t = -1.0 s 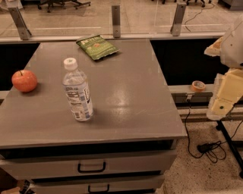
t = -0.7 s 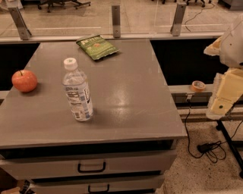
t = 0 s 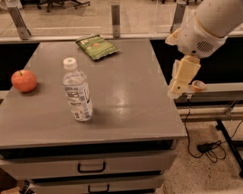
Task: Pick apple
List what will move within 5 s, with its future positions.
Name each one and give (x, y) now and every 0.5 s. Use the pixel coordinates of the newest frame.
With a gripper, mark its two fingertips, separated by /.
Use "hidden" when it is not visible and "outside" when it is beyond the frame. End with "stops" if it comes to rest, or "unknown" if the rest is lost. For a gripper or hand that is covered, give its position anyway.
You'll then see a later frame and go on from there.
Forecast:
red apple: (25, 81) (25, 81) (25, 81) (25, 81) (25, 81) (25, 81) (25, 81) (25, 81) (25, 81) (25, 79) (26, 74)
robot gripper: (172, 96)/(166, 41) (152, 92)/(147, 40) (132, 88)/(128, 39) (105, 78)/(104, 34) (85, 76)/(86, 35) (68, 77)/(73, 40) (50, 78)/(59, 44) (36, 84)/(43, 51) (24, 89)/(35, 59) (22, 91)/(34, 64) (22, 85)/(34, 61)

